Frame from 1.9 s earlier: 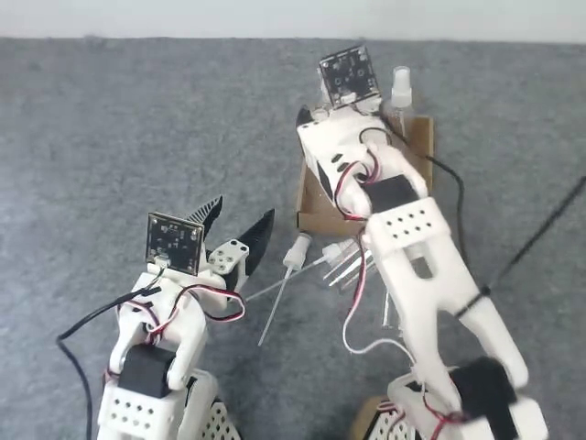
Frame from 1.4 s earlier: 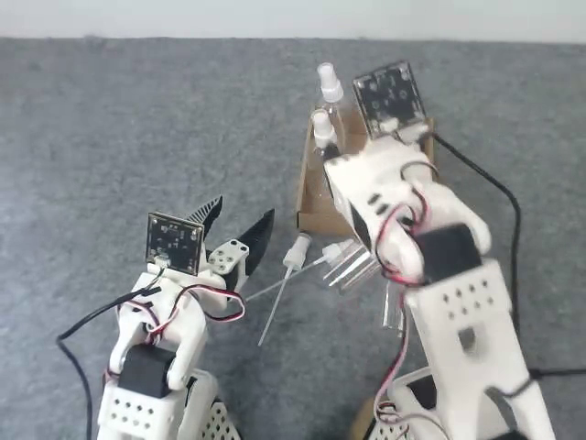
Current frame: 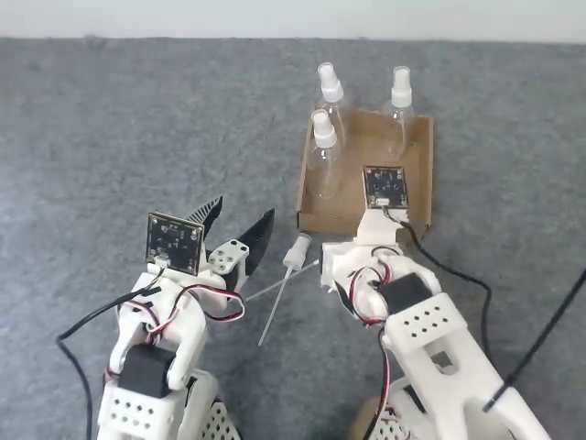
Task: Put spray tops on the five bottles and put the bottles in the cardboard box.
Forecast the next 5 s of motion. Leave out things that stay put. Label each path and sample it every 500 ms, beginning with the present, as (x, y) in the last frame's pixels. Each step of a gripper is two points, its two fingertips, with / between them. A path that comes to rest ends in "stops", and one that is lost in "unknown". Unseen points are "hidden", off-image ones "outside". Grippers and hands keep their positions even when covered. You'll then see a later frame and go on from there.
clear plastic bottle: hidden hidden hidden (395, 287) (395, 287) (395, 287) (395, 287) (395, 287) hidden (379, 288) (379, 287)
left gripper: (222, 196)/(274, 209) (222, 196)/(274, 209) (222, 196)/(274, 209) (222, 196)/(274, 209) (222, 196)/(274, 209) (225, 197)/(277, 211) (243, 200)/(295, 218) (257, 211)/(311, 228) (264, 229)/(322, 239) stops
right gripper: (323, 258)/(381, 251) (305, 266)/(360, 251) (287, 274)/(339, 250) (269, 278)/(320, 248) (257, 271)/(306, 239) (260, 267)/(308, 235) (324, 273)/(375, 253) (360, 277)/(412, 266) (354, 280)/(404, 271) (358, 284)/(398, 276) (359, 285)/(395, 278)

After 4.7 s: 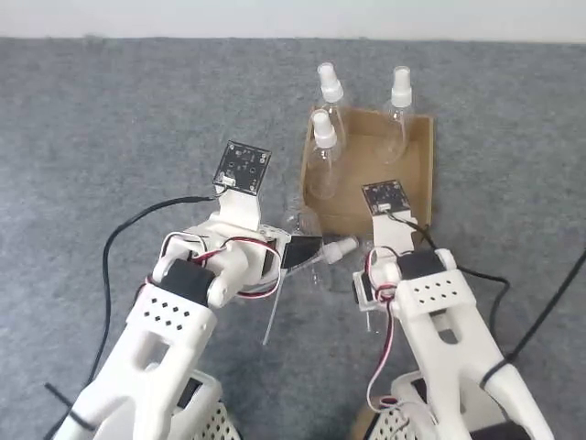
clear plastic bottle: (309, 244) (309, 244) (309, 244) (309, 244) (309, 244) (309, 244) (309, 244) (309, 244) (309, 243) (292, 245) (287, 246)
clear plastic bottle: (379, 288) (378, 286) (378, 284) (393, 276) (471, 241) (521, 229) (528, 242) (535, 248) stops
white spray top with tube: (282, 282) (282, 282) (282, 282) (282, 282) (282, 282) (282, 282) (282, 282) (282, 282) (281, 282) (257, 261) (246, 260)
left gripper: (264, 229)/(322, 239) (261, 228)/(320, 237) (258, 226)/(317, 235) (256, 224)/(314, 233) (253, 223)/(311, 232) (255, 226)/(313, 235) (267, 233)/(324, 244) (281, 239)/(337, 255) (290, 236)/(330, 249) (250, 220)/(288, 223) (206, 209)/(248, 206)
right gripper: (359, 285)/(396, 278) (359, 285)/(394, 278) (360, 286)/(393, 279) (376, 280)/(408, 275) (454, 252)/(488, 253) (501, 241)/(538, 247) (504, 252)/(543, 260) (515, 259)/(551, 266) stops

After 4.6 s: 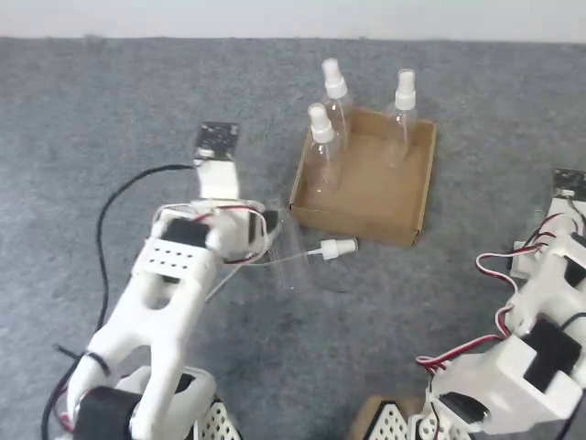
clear plastic bottle: (287, 246) (287, 246) (287, 247) (287, 247) (285, 247) (263, 237) (254, 234) (254, 234) (254, 234) (255, 234) (260, 239)
white spray top with tube: (251, 256) (244, 261) (244, 261) hidden hidden (216, 228) (216, 229) (215, 230) (214, 230) (212, 232) (204, 233)
left gripper: (240, 216)/(278, 217) (198, 207)/(240, 203) (223, 218)/(271, 223) (250, 228)/(301, 242) (256, 243)/(305, 269) (211, 222)/(256, 249) (196, 203)/(239, 229) (202, 186)/(243, 209) (190, 176)/(231, 198) (198, 185)/(235, 208) (208, 190)/(242, 213)
right gripper: (517, 260)/(552, 268) (517, 260)/(552, 268) (497, 247)/(534, 253) (488, 268)/(524, 266) (484, 279)/(520, 270) (484, 281)/(520, 272) (485, 283)/(521, 273) (486, 286)/(521, 274) stops

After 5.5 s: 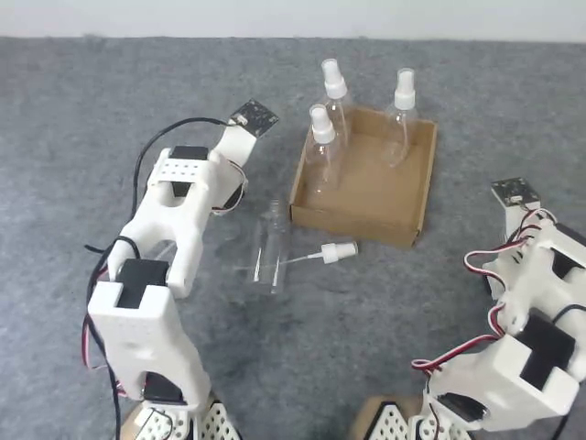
white spray top with tube: (193, 228) (190, 225) (188, 227) (190, 230) (200, 243) (215, 280) (206, 270) (200, 254) (202, 266) (203, 272) (203, 273)
left gripper: (203, 185)/(231, 205) (201, 179)/(232, 199) (201, 178)/(232, 196) (201, 187)/(224, 203) (203, 199)/(225, 202) (214, 229)/(233, 232) (208, 223)/(230, 226) (200, 207)/(224, 210) (202, 210)/(227, 211) stops
right gripper: (487, 290)/(522, 277) (487, 290)/(522, 277) (488, 290)/(522, 277) (489, 292)/(524, 279) (488, 295)/(522, 280) (489, 296)/(523, 281) (490, 297)/(523, 282) (493, 292)/(526, 277) (499, 275)/(532, 260) (496, 262)/(530, 248) (489, 253)/(522, 239)

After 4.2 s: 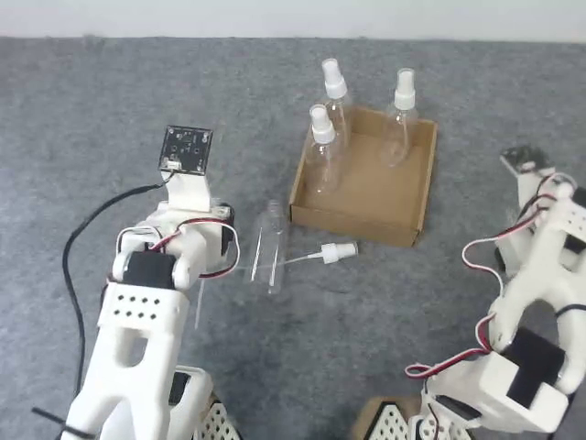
clear plastic bottle: hidden hidden hidden hidden (288, 229) (285, 239) (281, 252) (276, 265) stops
white spray top with tube: (203, 271) (203, 273) (203, 274) (203, 271) (172, 207) (180, 193) (201, 196) (221, 198) (233, 210) (242, 225) (252, 243)
left gripper: (203, 211)/(228, 211) (203, 212)/(228, 212) (203, 213)/(228, 213) (203, 209)/(228, 208) (157, 166)/(184, 162) (161, 156)/(188, 150) (181, 157)/(207, 149) (200, 158)/(225, 149) (214, 169)/(239, 163) (226, 182)/(252, 181) (189, 161)/(227, 161)
right gripper: (501, 268)/(534, 253) (493, 258)/(527, 244) (486, 249)/(520, 235) (439, 204)/(474, 192) (301, 229)/(332, 203) (263, 248)/(291, 215) (253, 259)/(280, 222) (243, 271)/(269, 229) (241, 272)/(267, 230) (241, 272)/(267, 231) (237, 267)/(266, 230)

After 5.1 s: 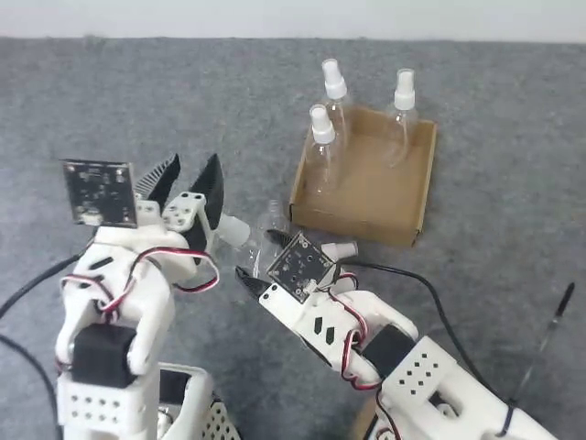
clear plastic bottle: (277, 267) (277, 267) (277, 267) (278, 269) (284, 277) (295, 289) (306, 301) stops
left gripper: (177, 153)/(216, 153) (185, 171)/(210, 173) (193, 182)/(211, 185) (199, 183)/(216, 186) (198, 186)/(214, 189) (192, 193)/(208, 196) (186, 201)/(202, 203) (167, 210)/(182, 210) (147, 219)/(162, 218) (136, 225)/(149, 223) (136, 225)/(149, 223)
right gripper: (235, 266)/(266, 230) (237, 266)/(268, 231) (238, 267)/(269, 232) (240, 268)/(271, 232) (247, 263)/(277, 230) (260, 254)/(288, 228) (273, 245)/(299, 227) (275, 261)/(307, 242) (276, 277)/(315, 256) (277, 288)/(320, 265) (277, 290)/(320, 267)

